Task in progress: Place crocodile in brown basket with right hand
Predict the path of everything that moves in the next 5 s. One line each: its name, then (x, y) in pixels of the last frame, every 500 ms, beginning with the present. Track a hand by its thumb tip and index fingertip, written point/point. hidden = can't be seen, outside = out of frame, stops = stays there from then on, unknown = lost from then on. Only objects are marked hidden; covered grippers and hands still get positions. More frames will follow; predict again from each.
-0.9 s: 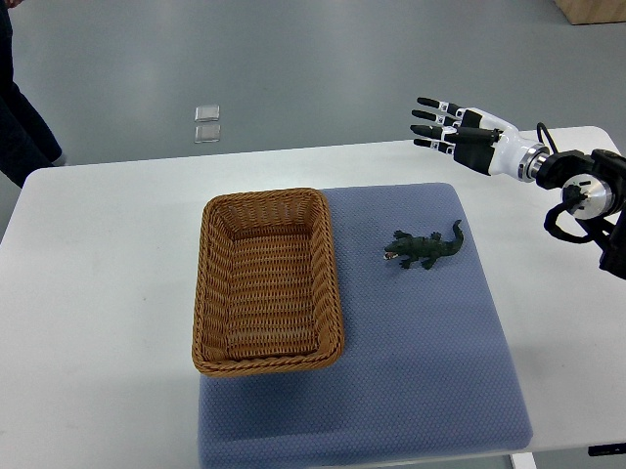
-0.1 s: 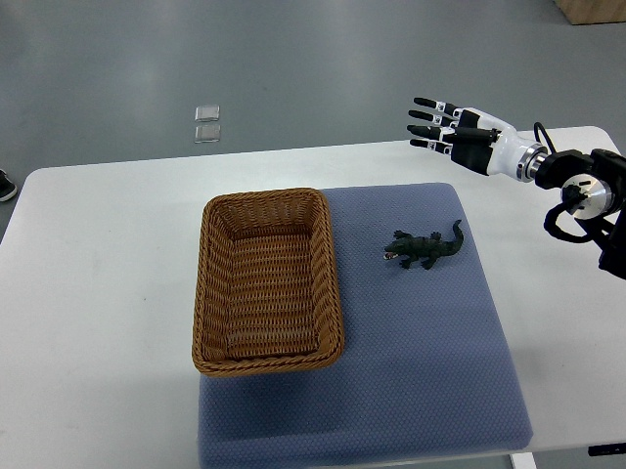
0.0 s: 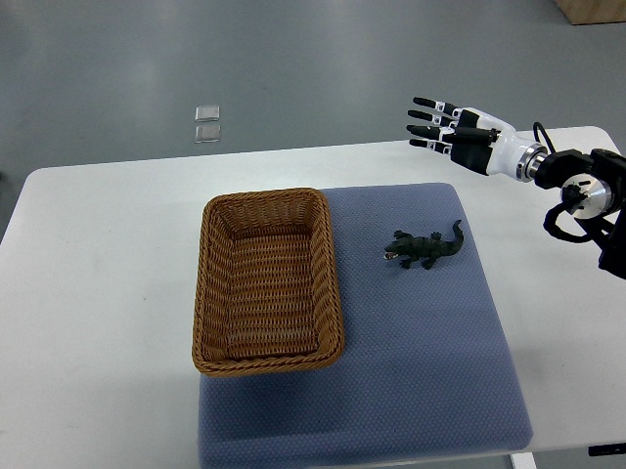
white and black robot hand: (441, 137)/(413, 101) (436, 135)/(412, 94) (418, 146)/(401, 101) (402, 182)/(376, 122) (415, 229)/(364, 179) (428, 240)/(368, 202) (426, 259)/(365, 222) (425, 270)/(364, 234) (423, 272)/(363, 236) (416, 273)/(360, 238) (420, 268)/(374, 243)

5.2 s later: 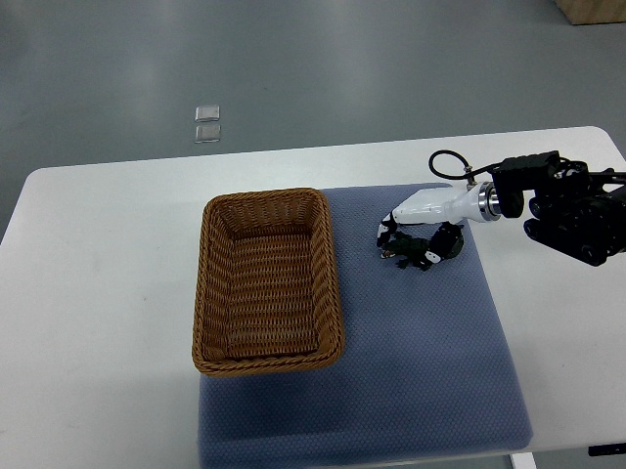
dark green toy crocodile: (423, 247) (420, 245) (419, 242) (369, 229) (319, 215) (285, 221) (275, 254) (264, 288) (263, 294) stops
white and black robot hand: (422, 267)/(379, 245) (420, 265)/(381, 245) (419, 262)/(380, 243) (373, 247)/(330, 230) (328, 232)/(280, 217) (296, 233)/(242, 217) (286, 259)/(219, 236) (276, 285)/(197, 255) (268, 213)/(210, 146) (336, 152)/(306, 88) (418, 141)/(390, 102)

